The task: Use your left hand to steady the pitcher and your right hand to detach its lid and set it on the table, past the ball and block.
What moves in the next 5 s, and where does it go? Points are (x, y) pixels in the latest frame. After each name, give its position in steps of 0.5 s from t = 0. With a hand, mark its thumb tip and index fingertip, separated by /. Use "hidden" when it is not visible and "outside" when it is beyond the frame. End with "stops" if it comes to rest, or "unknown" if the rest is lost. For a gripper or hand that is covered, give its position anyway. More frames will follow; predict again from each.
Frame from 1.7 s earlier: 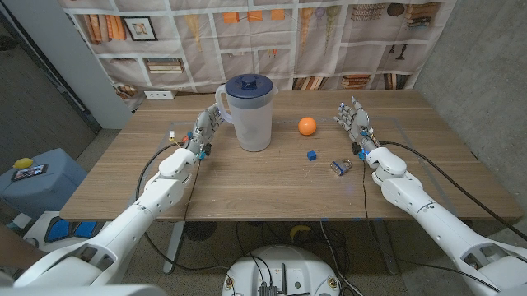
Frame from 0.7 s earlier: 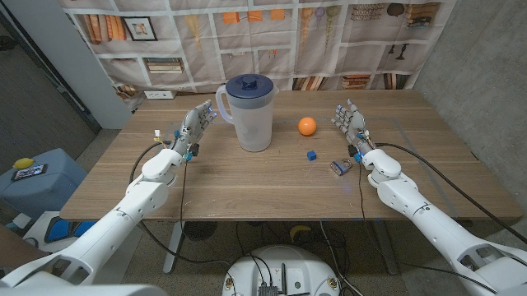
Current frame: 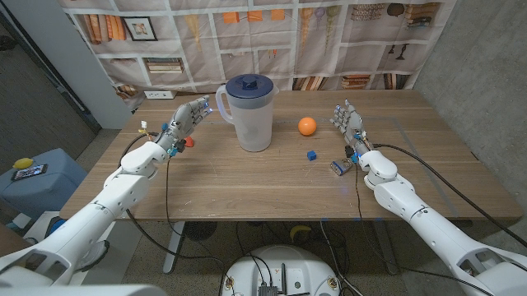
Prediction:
left robot hand: (207, 96)/(207, 102) (209, 94)/(208, 99) (210, 91)/(210, 97) (212, 90)/(213, 95) (215, 90)/(215, 97) (216, 92)/(217, 99) (216, 95)/(219, 102) (218, 102)/(221, 103) (220, 108)/(221, 101) stops

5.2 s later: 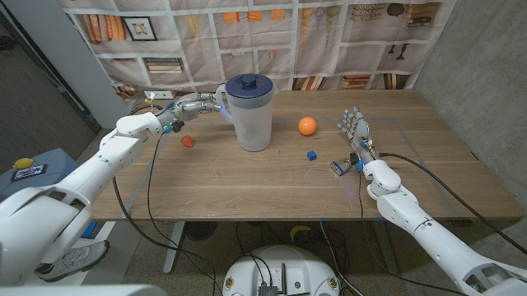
translucent plastic pitcher: (250, 117) (252, 116) (255, 115) (259, 116) (263, 117) (267, 117) (270, 118) (272, 118) (274, 118) stops
dark blue pitcher lid: (249, 90) (252, 89) (255, 88) (262, 89) (267, 90) (272, 91) (277, 91) (280, 91) (282, 92) stops
left robot hand: (222, 108)/(220, 100) (224, 107)/(222, 99) (227, 107)/(225, 98) (231, 105)/(229, 96) (235, 104)/(233, 95) (240, 103)/(238, 93) (243, 101)/(241, 91) (245, 100)/(243, 91) (247, 101)/(246, 91) stops
right robot hand: (355, 107)/(346, 111) (356, 106)/(347, 111) (358, 104)/(349, 109) (357, 102)/(350, 103) (353, 102)/(349, 97) (348, 102)/(349, 90) (344, 94)/(346, 83) (339, 84)/(342, 77) (332, 84)/(334, 72) (326, 83)/(327, 68) (319, 82)/(318, 64)

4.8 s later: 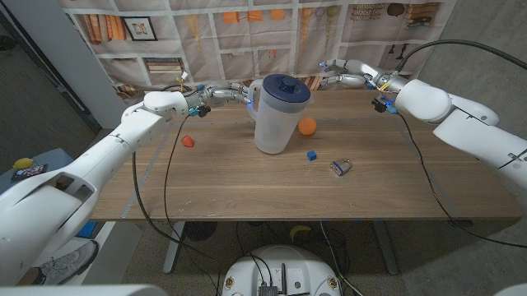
right robot hand: (322, 83)/(322, 65) (314, 81)/(312, 62) (307, 79)/(302, 59) (302, 80)/(296, 59) (298, 82)/(291, 63) (297, 84)/(288, 67) (296, 88)/(287, 72) (295, 91)/(286, 76) (295, 92)/(285, 78) stops

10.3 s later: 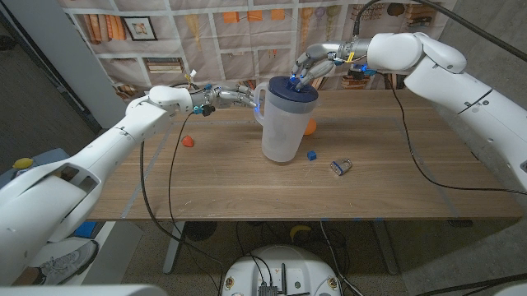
dark blue pitcher lid: (293, 94) (293, 93) (294, 92) (294, 92) (296, 90) (296, 89) (295, 87) (293, 86) (293, 84) (295, 79) (298, 73)
right robot hand: (297, 89)/(292, 80) (297, 88)/(292, 79) (298, 87)/(293, 78) (299, 86)/(294, 77) (300, 85)/(295, 76) (301, 84)/(296, 74) (301, 81)/(296, 71) (300, 78)/(296, 69) (299, 76)/(296, 67) (301, 72)/(298, 62) (305, 66)/(301, 57)

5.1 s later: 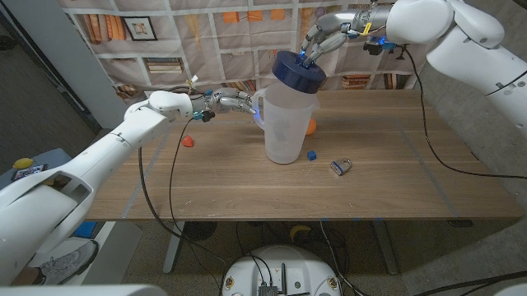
translucent plastic pitcher: (287, 123) (282, 123) (278, 123) stops
dark blue pitcher lid: (299, 72) (307, 68) (318, 68) (329, 71) (338, 75) (345, 80) (350, 86) (354, 92) (357, 99) (358, 106) (358, 114)
left robot hand: (255, 112)/(253, 103) (251, 113)/(249, 104) (247, 115)/(245, 106) (245, 116)/(243, 107) (245, 117)/(242, 108) (244, 114)/(242, 106) (241, 110)/(240, 103) (237, 106)/(239, 98) (233, 101)/(237, 95) (226, 97)/(230, 96) (219, 92)/(224, 98)
right robot hand: (306, 65)/(301, 56) (314, 61)/(310, 52) (324, 61)/(321, 52) (335, 64)/(332, 56) (343, 67)/(342, 59) (349, 73)/(349, 64) (354, 79)/(354, 71) (358, 85)/(358, 77) (361, 91)/(362, 84) (361, 99)/(362, 92) (361, 107)/(363, 100)

